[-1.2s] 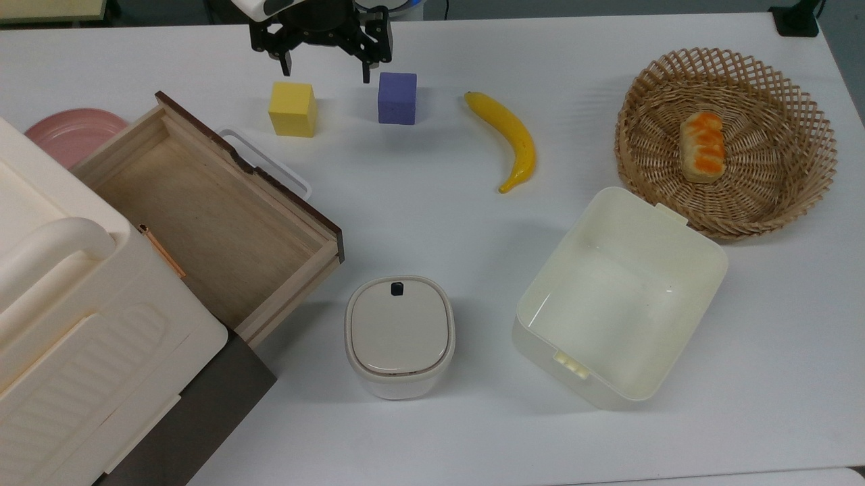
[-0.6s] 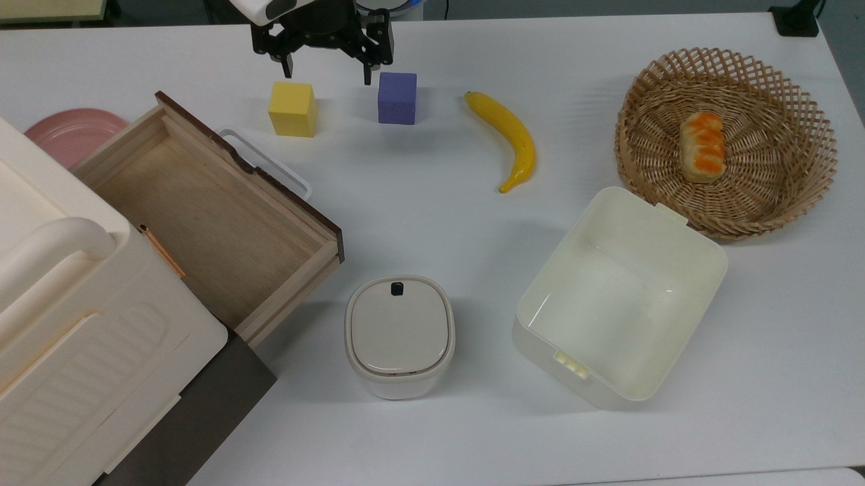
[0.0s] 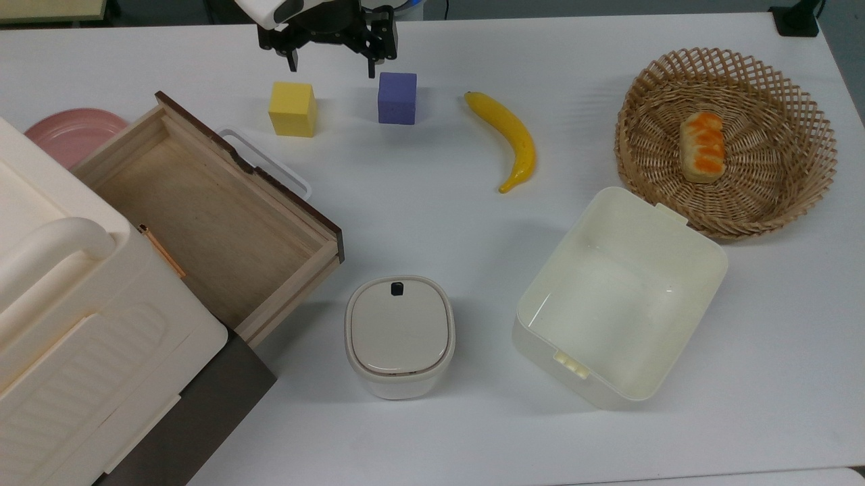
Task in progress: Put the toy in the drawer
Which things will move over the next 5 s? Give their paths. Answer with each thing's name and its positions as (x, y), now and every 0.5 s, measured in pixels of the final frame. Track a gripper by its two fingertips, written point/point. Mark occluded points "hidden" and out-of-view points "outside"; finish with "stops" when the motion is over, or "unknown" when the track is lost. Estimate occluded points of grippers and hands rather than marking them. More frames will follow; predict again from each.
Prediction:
toy panda: hidden hidden hidden hidden hidden hidden hidden hidden hidden (341, 231) (392, 221)
wooden drawer: (208, 219) (208, 219) (208, 219) (208, 219) (205, 219) (198, 221) (194, 224) stops
gripper: (296, 66)/(368, 72) (309, 68)/(380, 72) (332, 113)/(398, 123) (337, 168)/(396, 184) (304, 200)/(362, 214) (266, 223)/(324, 235) (256, 228)/(314, 239) (262, 244)/(305, 251) (274, 251)/(301, 255) (327, 237)/(353, 239) (394, 219)/(422, 223)

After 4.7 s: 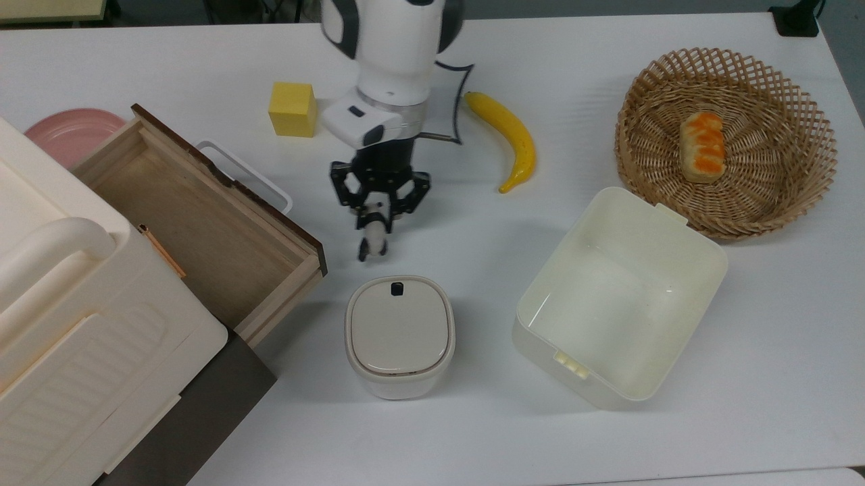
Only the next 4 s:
toy panda: (374, 227) (405, 217) (381, 185) (267, 177) (192, 196) (183, 223) (192, 235) stops
gripper: (358, 228)/(384, 231) (398, 212)/(426, 217) (373, 178)/(403, 183) (269, 167)/(297, 175) (178, 178)/(201, 189) (174, 199)/(199, 211) (181, 173)/(235, 196) (286, 88)/(355, 102) (311, 63)/(384, 73)

